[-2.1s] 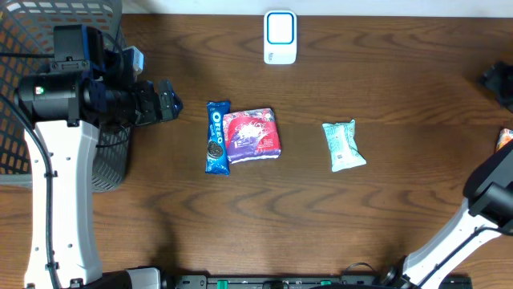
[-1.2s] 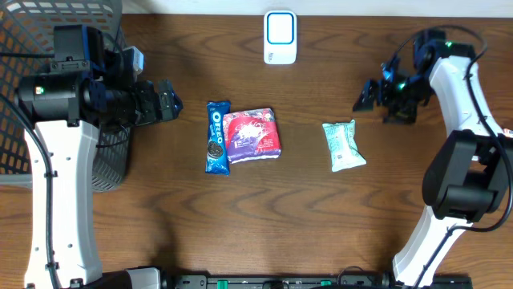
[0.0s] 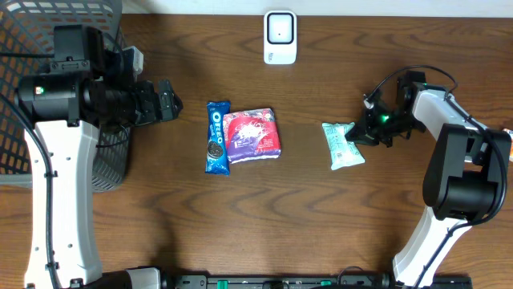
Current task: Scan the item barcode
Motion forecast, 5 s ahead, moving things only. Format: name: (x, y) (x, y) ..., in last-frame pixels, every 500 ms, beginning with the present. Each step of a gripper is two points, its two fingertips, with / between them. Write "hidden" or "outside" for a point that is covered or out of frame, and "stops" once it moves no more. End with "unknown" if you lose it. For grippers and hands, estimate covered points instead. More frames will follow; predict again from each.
mint green wipes packet: (342, 145) (342, 142) (342, 142) (342, 142) (342, 142) (342, 142) (343, 140) (343, 140) (344, 139) (349, 136) (361, 124)
right gripper: (345, 136)/(351, 140) (358, 114)/(362, 116) (343, 133)/(361, 138) (352, 134)/(358, 136) (336, 124)/(364, 129) (336, 128)/(352, 132) (345, 123)/(351, 126) (344, 117)/(356, 119) (337, 125)/(349, 127) (340, 132)/(346, 135) (353, 121)/(358, 124)

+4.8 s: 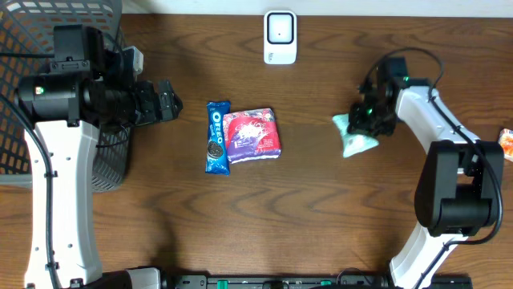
mint green wipes packet: (355, 132) (370, 112) (356, 134) (355, 139) (354, 138) (354, 137) (352, 137) (344, 132) (323, 117) (332, 123) (342, 129)
right gripper: (349, 130)/(354, 132) (358, 108)/(364, 111) (340, 125)/(347, 123) (331, 134)/(337, 125) (327, 134)/(345, 125) (323, 132)/(356, 125) (327, 134)/(354, 128) (328, 128)/(342, 125) (317, 104)/(321, 107) (337, 109)/(340, 115) (353, 116)/(356, 122)

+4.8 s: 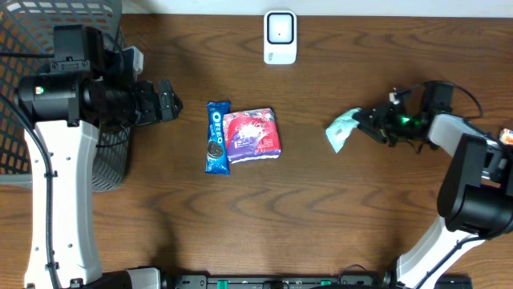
mint green wipes packet: (342, 129) (343, 128) (343, 128) (344, 127) (350, 122) (364, 112) (372, 98) (371, 84) (349, 87) (321, 103) (331, 115)
right gripper: (354, 116)/(357, 123) (352, 116)/(355, 122) (345, 122)/(352, 121) (324, 152)/(347, 121) (333, 140)/(347, 119) (348, 118)/(355, 110) (356, 102)/(362, 96) (356, 88)/(362, 83) (340, 86)/(345, 85) (323, 95)/(326, 99) (341, 109)/(346, 118)

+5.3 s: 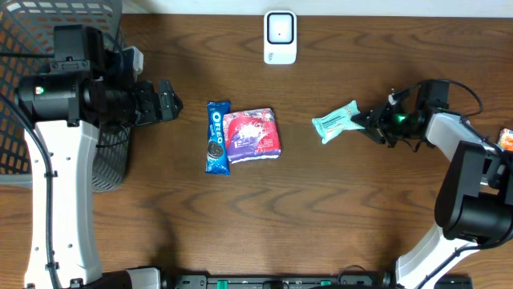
mint green wipes packet: (337, 122) (337, 122) (337, 122) (338, 123) (338, 124) (339, 124) (340, 124) (341, 124) (339, 114) (315, 58) (292, 29)
right gripper: (352, 118)/(358, 129) (379, 98)/(385, 108) (348, 112)/(350, 120) (333, 115)/(336, 122) (343, 103)/(351, 115) (330, 107)/(360, 138) (326, 118)/(349, 141) (327, 119)/(346, 139) (329, 113)/(340, 123) (308, 65)/(313, 70) (286, 38)/(289, 42)

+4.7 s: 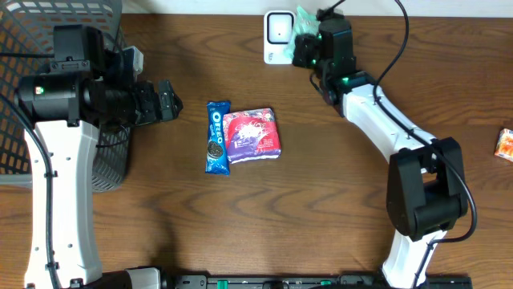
mint green wipes packet: (303, 33) (285, 26) (278, 22) (296, 21) (378, 31) (482, 79) (502, 120) (495, 128) stops
right gripper: (296, 43)/(299, 47) (279, 34)/(282, 39) (271, 27)/(275, 32) (290, 25)/(294, 30) (373, 34)/(377, 39) (477, 74)/(481, 79) (504, 107)/(509, 114) (498, 86)/(508, 100) (473, 55)/(487, 76) (374, 92)/(384, 104) (275, 128)/(280, 132)

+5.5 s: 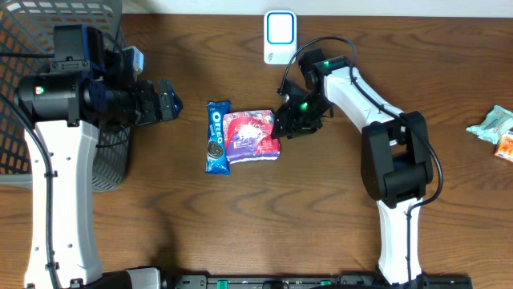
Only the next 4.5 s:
red and purple pack: (251, 136) (251, 136) (251, 136) (249, 138) (266, 130) (330, 101) (356, 101) (359, 109) (328, 119) (314, 130)
right gripper: (272, 135)/(277, 136) (265, 135)/(271, 137) (264, 137)/(269, 138) (264, 142)/(269, 143) (282, 135)/(286, 136) (338, 109)/(343, 110) (355, 110)/(359, 110) (351, 119)/(356, 116) (321, 126)/(328, 122) (308, 121)/(330, 119)

